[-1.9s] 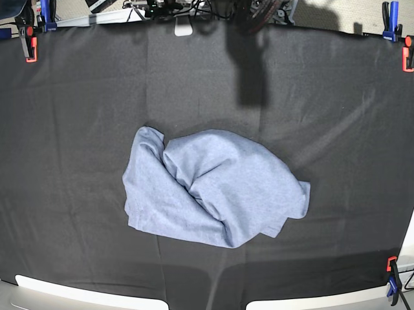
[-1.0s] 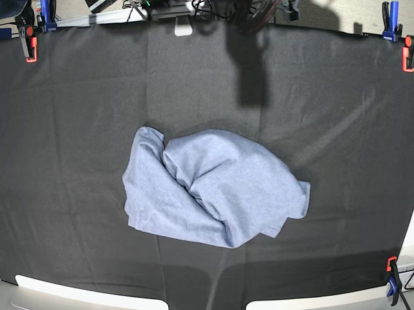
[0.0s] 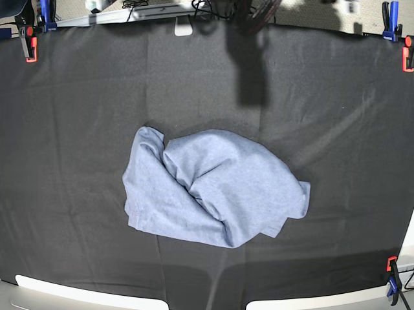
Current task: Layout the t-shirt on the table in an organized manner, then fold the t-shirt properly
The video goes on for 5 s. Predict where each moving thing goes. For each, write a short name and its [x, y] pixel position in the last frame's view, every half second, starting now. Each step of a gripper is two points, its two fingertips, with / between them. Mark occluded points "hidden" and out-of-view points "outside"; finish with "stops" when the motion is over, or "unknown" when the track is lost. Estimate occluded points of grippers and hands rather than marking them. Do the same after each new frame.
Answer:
light blue t-shirt: [211, 189] [211, 189] [211, 189] [211, 189] [211, 189] [211, 189] [211, 189] [211, 189] [211, 189] [211, 189] [201, 180]
robot's left gripper: [335, 2]/[328, 2] [348, 31]/[340, 30] [355, 87]/[347, 85] [360, 124]/[351, 122] stops
robot's right gripper: outside [125, 5]/[121, 6] [100, 68]/[89, 71] [104, 115]/[80, 119] [141, 127]/[119, 131] [140, 148]/[126, 150] [105, 172]/[105, 172] [117, 150]/[96, 153] [152, 141]/[137, 145] [122, 173]/[121, 173] [25, 157]/[25, 157]

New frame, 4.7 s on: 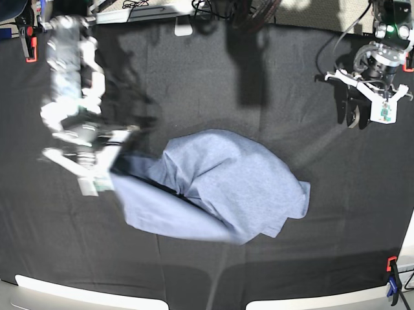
light blue t-shirt: [211, 189] [194, 175] [180, 164] [180, 164] [182, 163] [194, 155] [206, 147] [243, 140] [258, 137] stops
robot's left gripper: [360, 125]/[351, 123] [352, 124]/[343, 121] [291, 119]/[279, 114] [249, 133]/[237, 130] [240, 134]/[229, 132] [214, 132]/[213, 132] [300, 158]/[299, 158] [357, 139]/[356, 139] [351, 136]/[350, 136] stops
robot's right gripper: [99, 168]/[99, 168] [5, 149]/[4, 149] [28, 141]/[11, 141] [31, 139]/[14, 139] [31, 139]/[14, 139] [31, 139]/[14, 139] [31, 138]/[14, 138] [57, 148]/[40, 149] [152, 164]/[131, 167] [183, 182]/[163, 184] [193, 173]/[173, 174]

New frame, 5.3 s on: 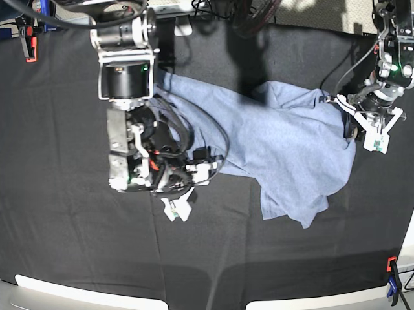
light blue t-shirt: [258, 137] [257, 139] [240, 153] [230, 159] stops
robot's left gripper: [351, 136]/[350, 136] [351, 135]/[350, 134] [352, 121]/[352, 120] [348, 125]/[348, 124] [349, 123]/[348, 123] [358, 126]/[340, 123] [356, 125]/[339, 122] [356, 125]/[338, 122] [356, 125]/[339, 122] [345, 122]/[328, 117] [345, 123]/[328, 118]
robot's right gripper: [210, 171]/[191, 172] [194, 175]/[192, 175] [137, 253]/[136, 253] [100, 274]/[99, 274] [111, 264]/[95, 264] [120, 239]/[104, 240] [108, 149]/[93, 149] [130, 126]/[115, 124] [127, 125]/[127, 125] [78, 119]/[76, 118] [133, 116]/[116, 113]

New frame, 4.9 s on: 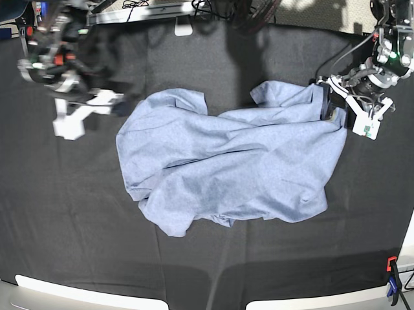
light blue t-shirt: [230, 158] [230, 158] [230, 158] [229, 158] [221, 154] [213, 151] stops
robot's left gripper: [345, 123]/[328, 118] [345, 123]/[328, 118] [345, 123]/[328, 118] [345, 123]/[328, 118] [312, 99]/[298, 91] [299, 67]/[285, 60] [278, 64]/[263, 60] [265, 72]/[250, 71] [265, 81]/[248, 77] [260, 83]/[259, 83] [323, 78]/[322, 77]
robot's right gripper: [122, 116]/[105, 112] [143, 123]/[125, 119] [143, 123]/[129, 119] [135, 126]/[135, 126] [79, 118]/[79, 118] [76, 123]/[76, 123] [75, 125]/[75, 125] [75, 126]/[75, 126] [79, 128]/[79, 128] stops

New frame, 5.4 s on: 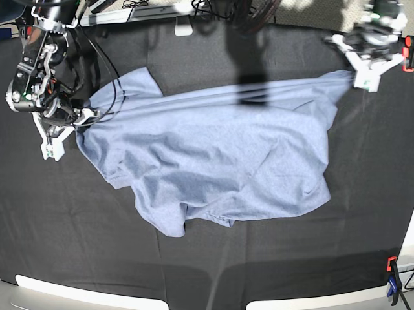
light blue t-shirt: [215, 146] [207, 139] [198, 133] stops
robot's left gripper: [368, 71]/[367, 71] [382, 55]/[381, 55] [380, 65]/[380, 65] [387, 82]/[377, 80] [391, 118]/[381, 117] [369, 153]/[358, 151] [375, 163]/[365, 164] [370, 169]/[362, 171] [368, 166]/[360, 169] [368, 166]/[360, 169] [364, 172]/[356, 175]
robot's right gripper: [80, 127]/[80, 127] [52, 120]/[51, 120] [53, 98]/[53, 98] [61, 98]/[43, 99] [61, 153]/[43, 154] [105, 200]/[87, 203] [120, 234]/[104, 236] [146, 233]/[129, 233] [149, 226]/[133, 226] [140, 220]/[140, 220] [77, 221]/[77, 221]

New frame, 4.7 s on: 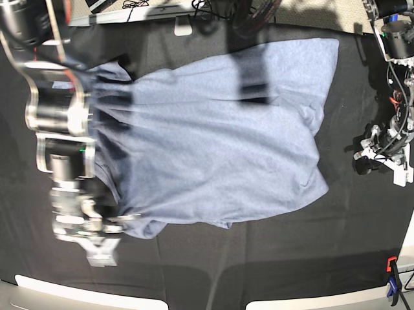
light blue t-shirt: [197, 136] [197, 136] [197, 136] [197, 136] [217, 147] [222, 149] stops
robot's left gripper: [368, 167]/[360, 169] [361, 181]/[352, 183] [327, 178]/[317, 180] [309, 185]/[309, 185] [347, 223]/[347, 223] [359, 226]/[344, 227] [347, 208]/[333, 208] [338, 174]/[323, 171] [334, 160]/[318, 157] stops
robot's right gripper: [108, 222]/[107, 222] [70, 218]/[70, 218] [76, 216]/[76, 216] [76, 217]/[76, 217] [76, 212]/[76, 212] [96, 219]/[91, 218] [83, 196]/[77, 195] [78, 154]/[73, 153] [86, 144]/[81, 142] [98, 146]/[83, 145] [119, 147]/[115, 146]

